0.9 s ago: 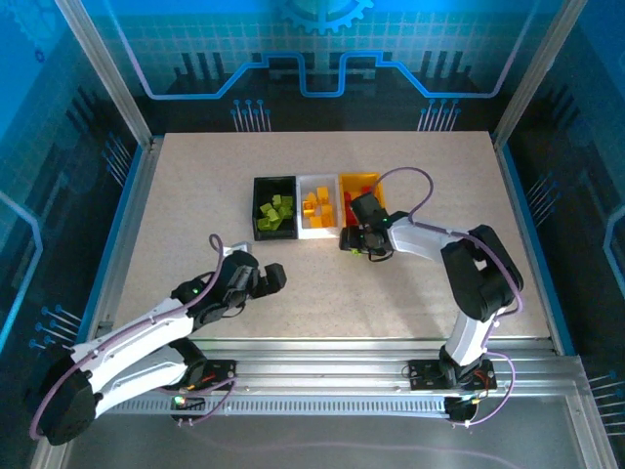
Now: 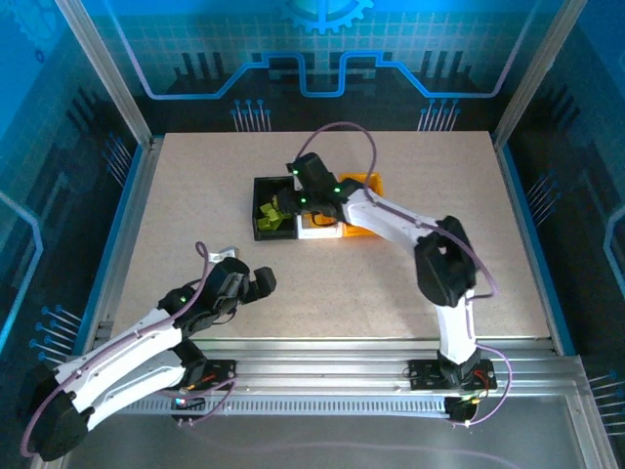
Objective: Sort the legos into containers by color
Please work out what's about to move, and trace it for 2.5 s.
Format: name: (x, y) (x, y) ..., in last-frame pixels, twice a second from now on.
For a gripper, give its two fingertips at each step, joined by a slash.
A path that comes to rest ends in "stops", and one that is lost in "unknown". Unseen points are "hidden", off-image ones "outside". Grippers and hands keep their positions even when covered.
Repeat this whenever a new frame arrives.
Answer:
robot's left gripper: (237, 287)/(268, 276) (233, 283)/(264, 272) (192, 236)/(226, 222) (187, 221)/(221, 215) (194, 218)/(227, 214) (195, 218)/(228, 214)
robot's right gripper: (282, 202)/(293, 201) (274, 199)/(296, 194) (350, 202)/(384, 202) (398, 211)/(433, 216) (419, 226)/(453, 228) (410, 223)/(443, 222)

